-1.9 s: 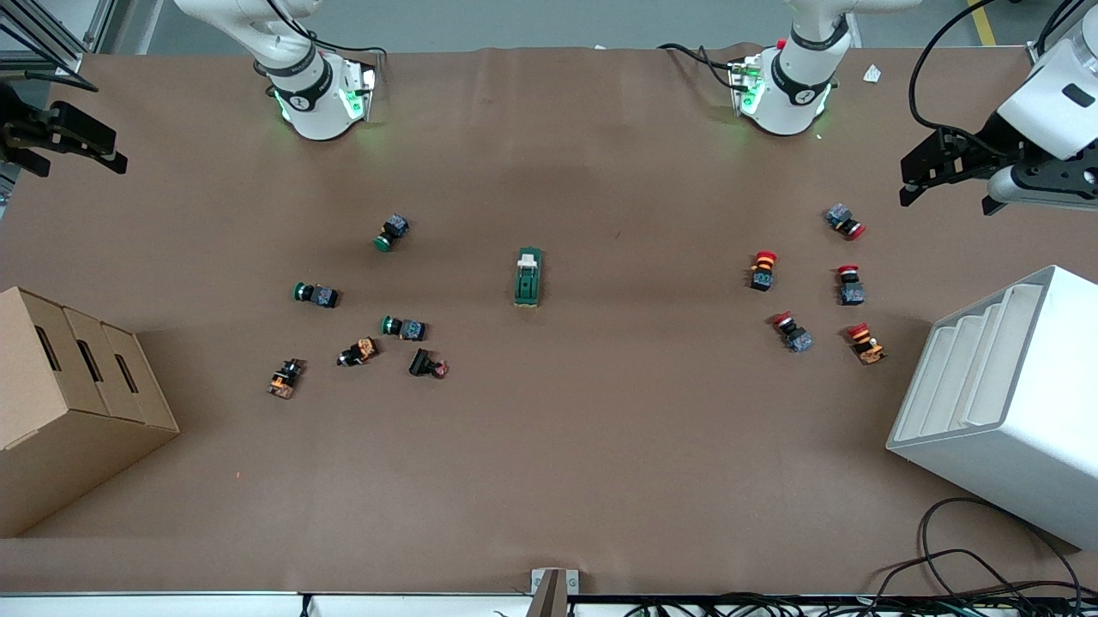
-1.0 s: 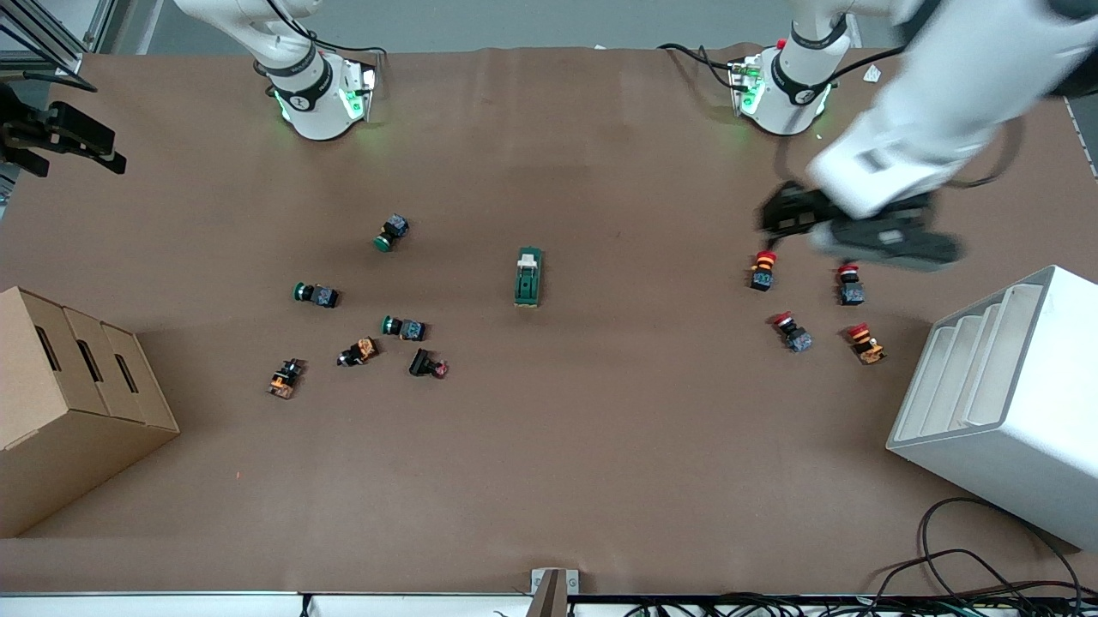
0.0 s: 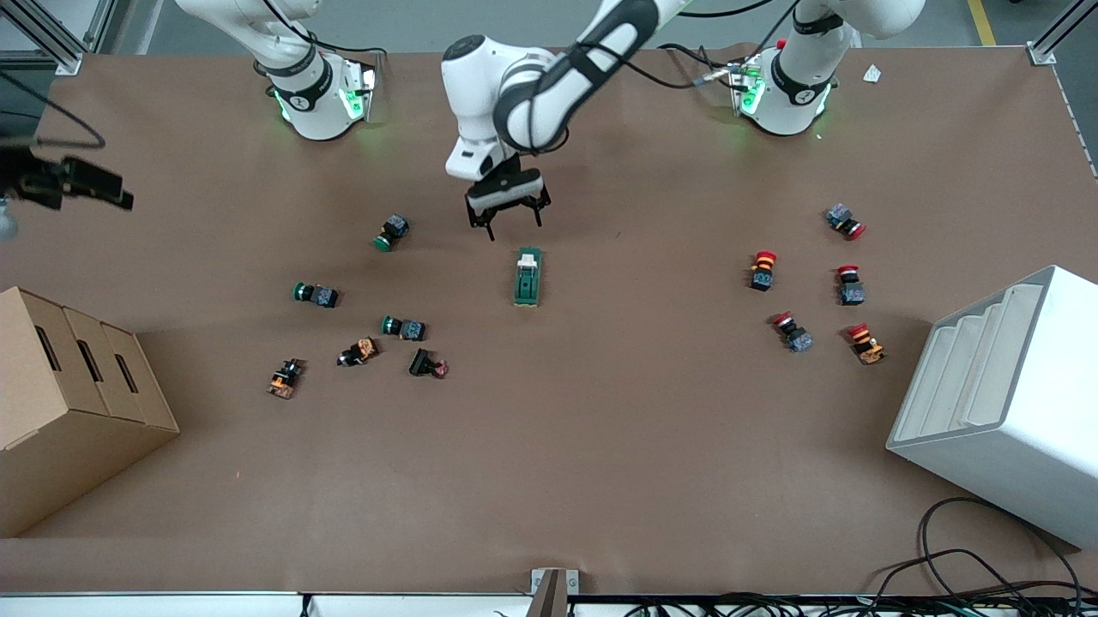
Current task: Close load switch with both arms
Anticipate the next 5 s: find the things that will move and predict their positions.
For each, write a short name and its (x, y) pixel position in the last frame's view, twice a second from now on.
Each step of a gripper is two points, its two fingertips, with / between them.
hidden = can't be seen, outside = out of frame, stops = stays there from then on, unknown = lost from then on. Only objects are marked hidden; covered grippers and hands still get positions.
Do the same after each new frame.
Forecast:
robot's left gripper: (493, 240)/(536, 227) (499, 229)/(540, 222) (507, 245)/(548, 244) (508, 254)/(549, 255) stops
robot's right gripper: (62, 201)/(128, 202) (86, 262)/(146, 264) (136, 280)/(192, 286) (298, 268)/(343, 293) (402, 246)/(440, 274) (471, 252)/(501, 278) (507, 250)/(535, 274) (521, 243)/(547, 268) (528, 253)/(554, 279) (530, 254)/(555, 282) (517, 290)/(541, 318)

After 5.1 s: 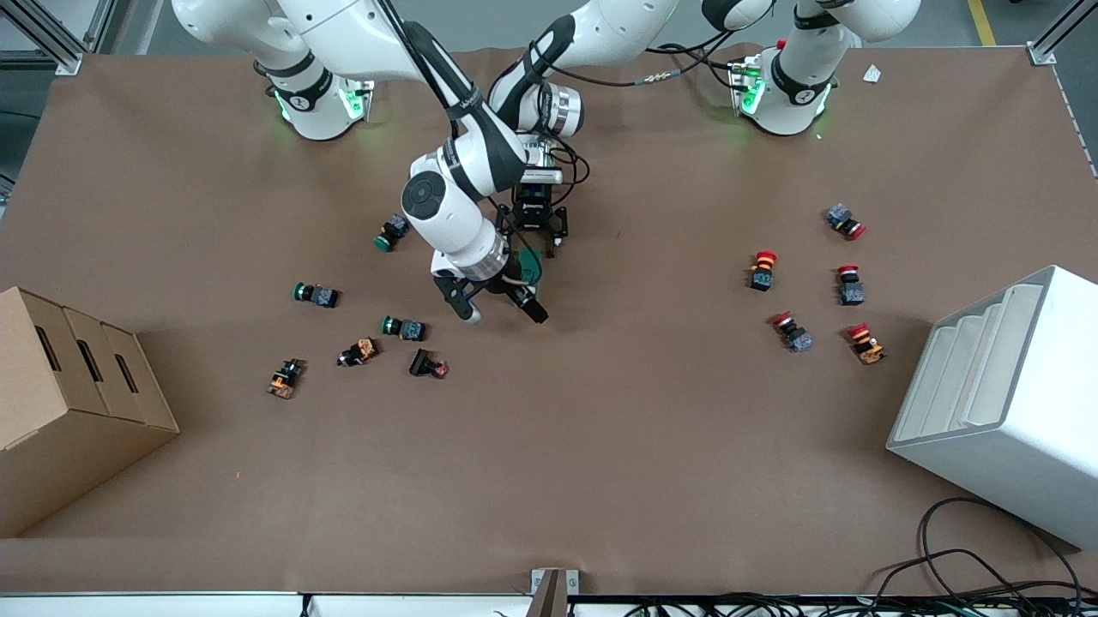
robot's left gripper: (509, 257)/(551, 259) (509, 257)/(551, 259) (509, 257)/(551, 259) (509, 257)/(551, 259) (509, 257)/(551, 259) (509, 257)/(551, 258) (509, 257)/(551, 259) (516, 257)/(557, 254) (485, 238)/(530, 226) (510, 254)/(564, 237) (650, 290)/(716, 278)
robot's right gripper: (518, 291)/(542, 319) (521, 293)/(546, 321) (523, 300)/(548, 327) (523, 310)/(548, 338) (488, 326)/(517, 356) (359, 326)/(401, 349) (188, 316)/(244, 322) (56, 277)/(123, 279) (27, 258)/(99, 261) (30, 248)/(100, 251) (21, 224)/(90, 228)

